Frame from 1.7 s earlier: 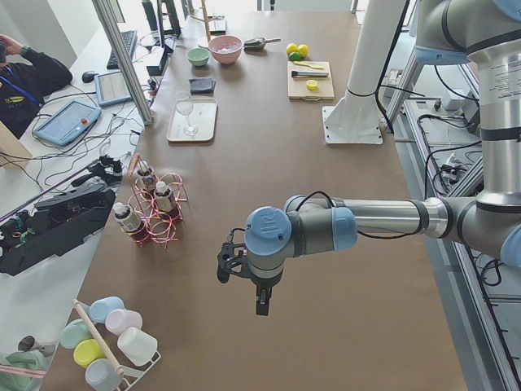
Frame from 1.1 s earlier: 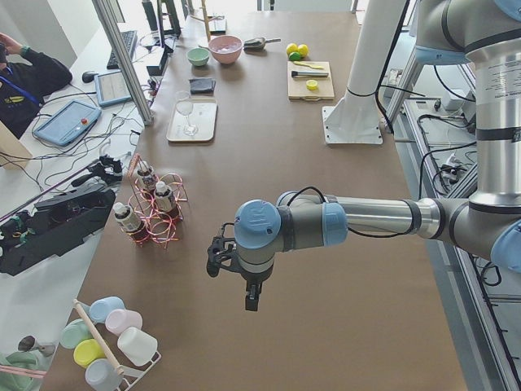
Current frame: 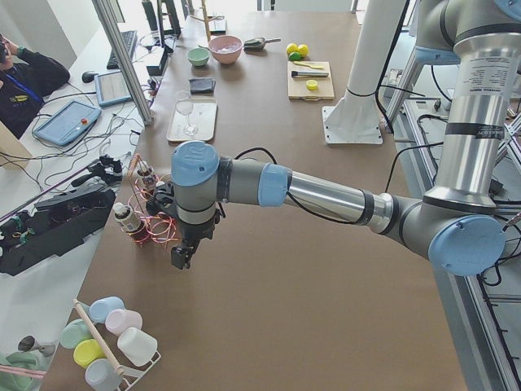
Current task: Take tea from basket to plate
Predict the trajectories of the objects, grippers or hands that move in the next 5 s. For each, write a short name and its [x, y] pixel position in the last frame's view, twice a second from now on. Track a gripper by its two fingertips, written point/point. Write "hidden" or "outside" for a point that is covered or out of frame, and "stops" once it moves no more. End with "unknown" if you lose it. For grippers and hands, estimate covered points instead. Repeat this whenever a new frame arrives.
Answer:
copper wire basket: [157, 205] [157, 205] [157, 205] [157, 205] [157, 205] [157, 205] [157, 205] [157, 205] [157, 205] [165, 208] [175, 211]
white-capped tea bottle: [150, 181] [150, 181] [150, 181] [150, 181] [150, 181] [150, 181] [150, 181] [150, 181] [150, 181] [154, 184] [161, 187]
white-capped tea bottle: [131, 223] [131, 223] [131, 223] [131, 223] [131, 223] [131, 223] [131, 223] [131, 223] [131, 223] [140, 227] [152, 232]
white-capped tea bottle: [167, 202] [167, 202] [167, 202] [167, 202] [167, 202] [167, 202] [167, 202] [167, 202] [167, 202] [175, 204] [185, 206]
robot's left gripper: [187, 266]/[208, 240] [156, 223]/[188, 211] [134, 166]/[167, 165] [127, 154]/[158, 157] [126, 164]/[156, 166] [120, 164]/[149, 166] [118, 167]/[147, 169] [120, 166]/[146, 168] [129, 170]/[137, 171] [121, 167]/[129, 167] [125, 171]/[133, 172]

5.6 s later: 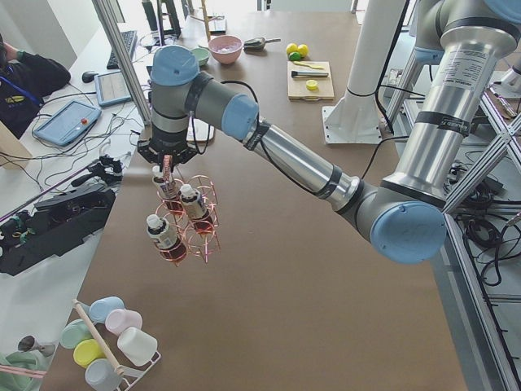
copper wire basket: [187, 214] [209, 181] [225, 159] [237, 144] [250, 129] [261, 118] [267, 111] [265, 106] [263, 103] [265, 107] [266, 110]
white-capped tea bottle: [168, 191] [195, 160] [212, 139] [224, 125] [236, 110] [248, 101] [253, 94] [251, 89] [250, 87] [252, 90] [252, 92]
white-capped tea bottle: [166, 239] [187, 199] [205, 175] [222, 159] [238, 143] [251, 132] [257, 125] [254, 119] [253, 116] [255, 118] [256, 119]
white-capped tea bottle: [197, 209] [218, 176] [233, 155] [246, 140] [258, 125] [269, 115] [274, 107] stops
robot's left gripper: [160, 171]/[169, 172] [187, 139]/[195, 140] [209, 107]/[216, 107] [228, 93]/[234, 93] [244, 88]/[250, 87] [259, 83]/[265, 82] [263, 74]/[268, 73] [259, 67]/[264, 66] [257, 68]/[262, 68] [255, 71]/[261, 71] [255, 72]/[260, 72]
robot's right gripper: [265, 9]/[263, 1] [265, 9]/[263, 1] [265, 9]/[263, 1] [265, 9]/[263, 1] [265, 9]/[263, 1] [264, 9]/[262, 2] [257, 10]/[255, 2] [247, 12]/[245, 3] [239, 18]/[239, 9] [232, 26]/[233, 17] [228, 32]/[230, 24]

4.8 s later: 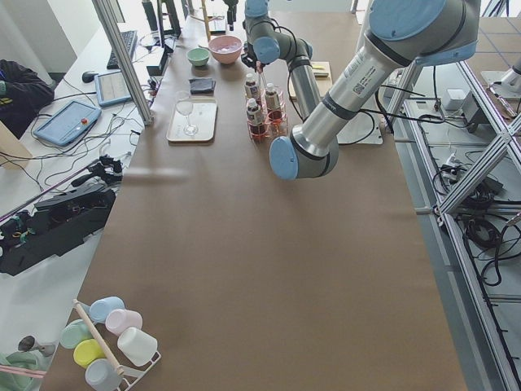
white-capped tea bottle: [252, 92] [252, 92] [252, 92] [252, 92] [252, 92] [252, 92] [252, 93] [252, 92] [252, 87] [251, 72] [226, 74]
robot's right gripper: [229, 29]/[231, 21] [228, 36]/[230, 28] [231, 41]/[233, 33] [238, 52]/[244, 46] [239, 69]/[246, 61] [242, 79]/[248, 71] [245, 81]/[250, 74] [247, 80]/[249, 77] [247, 69]/[250, 66] [242, 47]/[245, 44] [213, 42]/[217, 39]

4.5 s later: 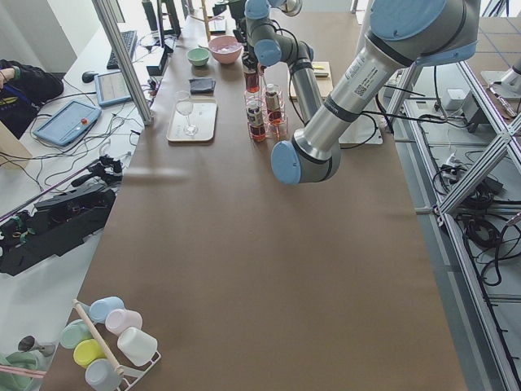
copper wire basket: [266, 111] [257, 107] [249, 102] [245, 107] [226, 137] [204, 168] [189, 181] [175, 193] [160, 201] [160, 208] [162, 211]
white-capped tea bottle: [251, 71] [224, 74] [198, 77] [194, 83] [195, 88] [196, 91] stops
white-capped tea bottle: [256, 121] [247, 119] [239, 117] [236, 126] [215, 158] [190, 189] [173, 204] [155, 216] [136, 222] [136, 227] [138, 230]
white-capped tea bottle: [273, 104] [265, 102] [257, 100] [253, 104] [234, 132] [213, 162] [198, 176] [183, 188] [168, 197] [169, 202] [170, 205]
robot's left gripper: [256, 74]/[261, 73] [255, 73]/[260, 72] [247, 69]/[252, 68] [235, 70]/[241, 69] [208, 94]/[215, 93] [184, 126]/[191, 125] [164, 145]/[172, 145] [147, 156]/[155, 156] [134, 164]/[142, 165] [130, 172]/[138, 173] [130, 172]/[137, 173]
robot's right gripper: [241, 46]/[245, 43] [212, 43]/[215, 40] [188, 57]/[192, 55] [186, 65]/[188, 62] [188, 71]/[190, 68] [188, 72]/[190, 69] [188, 73]/[190, 70] [186, 72]/[191, 64] [192, 67]/[197, 59] [206, 54]/[209, 47] [229, 42]/[231, 35]

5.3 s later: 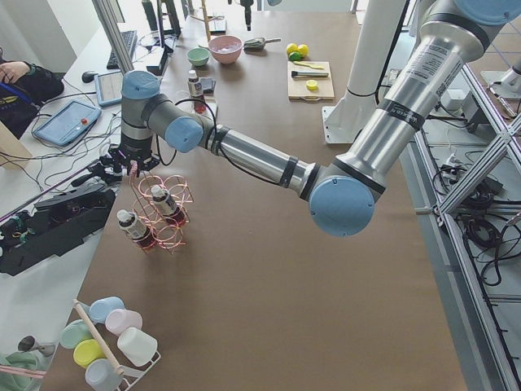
white-capped tea bottle: [136, 230] [137, 234] [138, 238] [140, 238] [141, 237] stops
robot's left gripper: [130, 175]/[137, 176] [130, 178]/[138, 180] [132, 182]/[139, 184] [130, 185]/[138, 187] [123, 183]/[144, 188] [119, 182]/[149, 188] [123, 177]/[154, 184] [149, 171]/[180, 180] [172, 187]/[202, 187] [196, 199]/[215, 180] [210, 224]/[218, 199]
robot's right gripper: [246, 30]/[246, 22] [263, 14]/[263, 7] [265, 7]/outside stops

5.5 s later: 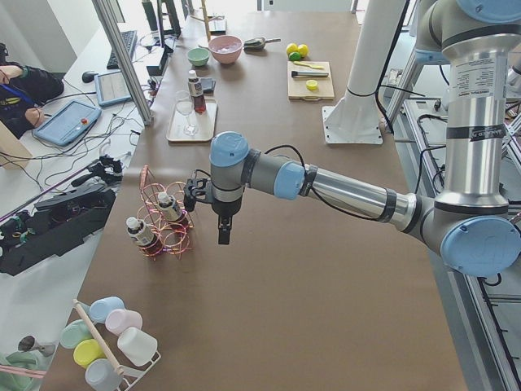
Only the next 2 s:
robot's left gripper: [226, 247]/[227, 221] [235, 263]/[234, 237] [242, 277]/[241, 249] [244, 283]/[243, 254] [244, 283]/[244, 255]

